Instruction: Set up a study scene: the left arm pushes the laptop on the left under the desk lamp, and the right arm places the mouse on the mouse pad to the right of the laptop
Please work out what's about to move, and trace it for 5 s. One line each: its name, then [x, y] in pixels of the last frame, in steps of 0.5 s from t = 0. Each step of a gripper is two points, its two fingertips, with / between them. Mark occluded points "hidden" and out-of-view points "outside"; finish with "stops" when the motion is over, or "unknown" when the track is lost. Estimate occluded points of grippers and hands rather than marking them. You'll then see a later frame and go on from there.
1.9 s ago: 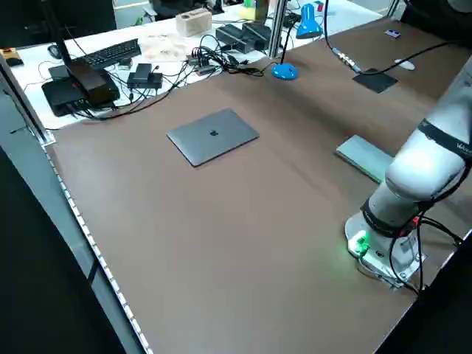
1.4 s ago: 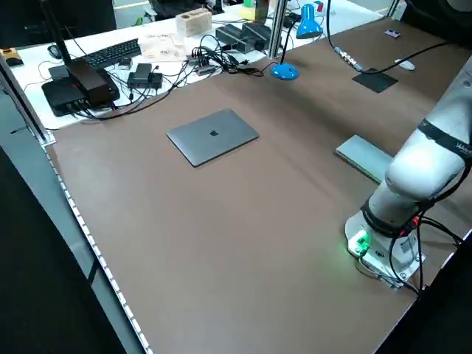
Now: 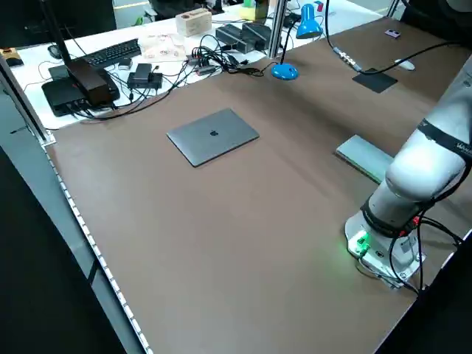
gray closed laptop: [212, 136] [212, 136] [212, 136] [212, 136] [212, 136] [212, 136] [212, 136] [212, 136] [212, 136] [218, 134] [229, 130]
left gripper: outside outside outside outside [179, 119]/[167, 103] [178, 137]/[165, 122] [178, 151]/[165, 137] [181, 155]/[168, 141] [183, 159]/[171, 145] [191, 158]/[178, 144] [205, 153]/[191, 139]
right gripper: outside outside outside outside outside outside [400, 57]/[415, 51] [399, 62]/[413, 56] [398, 66]/[412, 61] [396, 62]/[407, 58] [391, 62]/[400, 58]

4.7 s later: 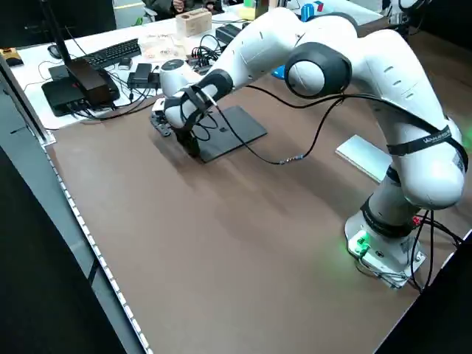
gray closed laptop: [221, 133] [236, 127] [251, 121] [266, 115] [280, 111] [295, 107] [311, 104] [321, 101] [330, 99] [334, 97] [334, 97]
left gripper: [195, 156]/[182, 142] [213, 149]/[199, 136] [230, 142]/[216, 130] [247, 135]/[233, 124] [262, 131]/[248, 119] [279, 126]/[264, 115] [296, 121]/[280, 110] [306, 118]/[291, 107] [316, 116]/[301, 105] [318, 113]/[304, 103] [294, 111]/[280, 100]
right gripper: [395, 59]/[404, 55] [387, 64]/[396, 61] [379, 70]/[388, 66] [371, 75]/[380, 71] [368, 76]/[381, 71] [370, 68]/[385, 63] [378, 51]/[392, 46] [389, 38]/[403, 32] [398, 26]/[413, 21] outside outside

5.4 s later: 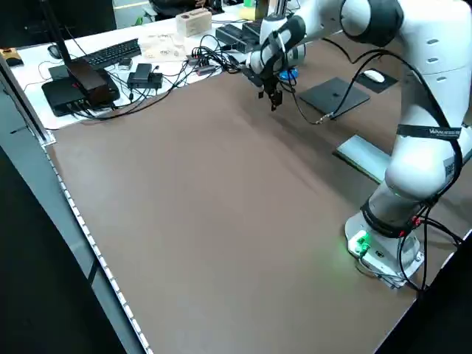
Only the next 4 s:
left gripper: [274, 110]/[260, 97] [261, 88]/[260, 77] [249, 66]/[260, 56] [235, 49]/[252, 39] outside outside outside outside outside

